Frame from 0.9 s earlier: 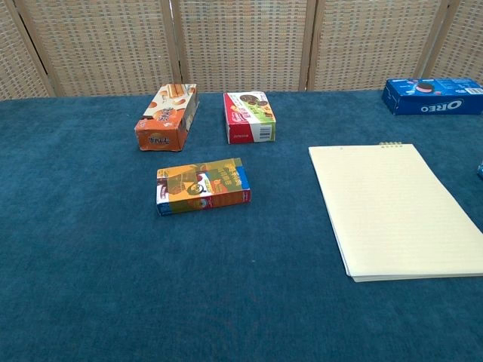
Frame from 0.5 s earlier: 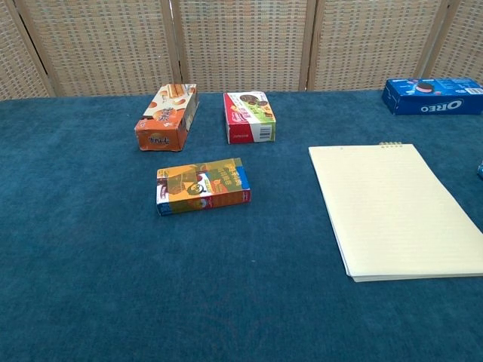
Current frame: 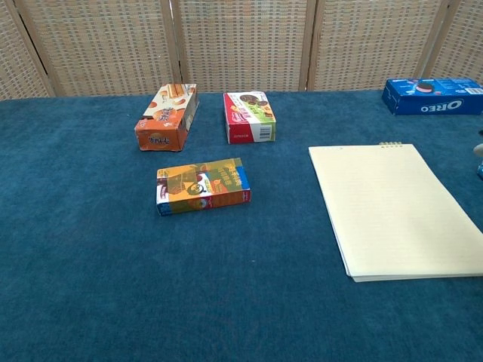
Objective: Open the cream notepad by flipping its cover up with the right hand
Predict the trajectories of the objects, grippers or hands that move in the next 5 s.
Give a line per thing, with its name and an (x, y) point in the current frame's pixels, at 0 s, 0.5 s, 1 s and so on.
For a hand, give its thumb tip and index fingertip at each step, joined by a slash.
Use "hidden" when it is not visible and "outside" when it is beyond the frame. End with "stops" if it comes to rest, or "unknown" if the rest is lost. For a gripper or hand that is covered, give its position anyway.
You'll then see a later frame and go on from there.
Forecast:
cream notepad: (394, 213) (394, 213) (394, 213) (393, 209) (389, 204) (383, 194) (381, 192) (383, 195) (393, 221) (393, 260) (394, 232)
right robot hand: (481, 222)/(475, 150) (481, 267)/(422, 202) (466, 279)/(404, 220) (456, 270)/(398, 218) (442, 252)/(390, 209) (416, 224)/(371, 185) (388, 179)/(352, 140) (383, 165)/(365, 152) (416, 184)/(400, 180) (458, 172)/(444, 163) (450, 107)/(449, 94)

